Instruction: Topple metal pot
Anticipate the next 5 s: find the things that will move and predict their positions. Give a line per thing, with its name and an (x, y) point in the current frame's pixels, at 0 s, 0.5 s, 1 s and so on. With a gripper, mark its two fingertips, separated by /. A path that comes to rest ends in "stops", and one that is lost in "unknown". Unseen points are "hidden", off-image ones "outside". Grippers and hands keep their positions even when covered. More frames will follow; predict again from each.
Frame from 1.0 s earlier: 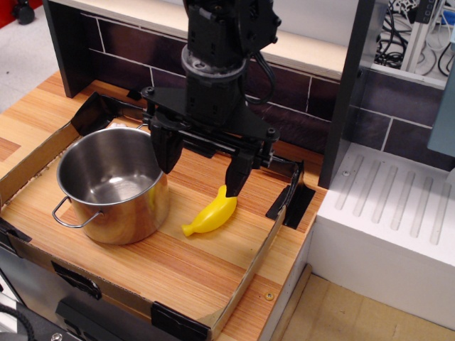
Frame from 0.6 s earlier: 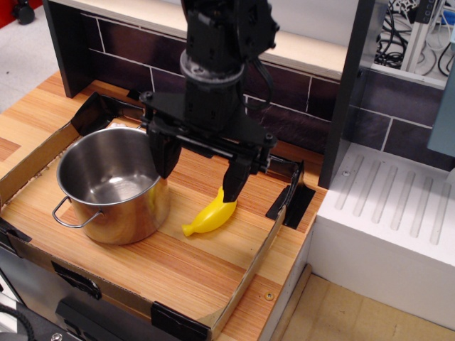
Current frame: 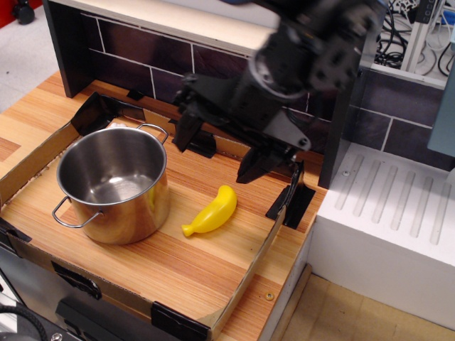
metal pot: (114, 185) (114, 185) (114, 185) (114, 185) (114, 185) (113, 185) (109, 188) (98, 182) (124, 197) (127, 197) (130, 203)
black robot gripper: (179, 150)/(240, 183) (197, 132)/(241, 174) (183, 123)/(219, 168) (146, 119)/(181, 165) (132, 112)/(167, 158) (129, 110)/(162, 152) (125, 128)/(149, 153) (139, 141)/(146, 152) (151, 143)/(161, 153) (137, 145)/(149, 152) (132, 136)/(152, 142)

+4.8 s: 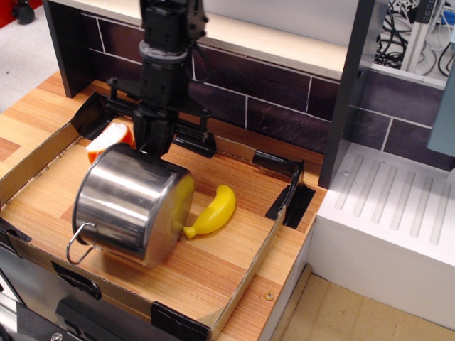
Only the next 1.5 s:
metal pot: (132, 203) (128, 203) (124, 203) (120, 203)
black robot gripper: (140, 151)/(152, 157) (120, 113)/(151, 120) (99, 75)/(151, 82) (83, 44)/(150, 53)

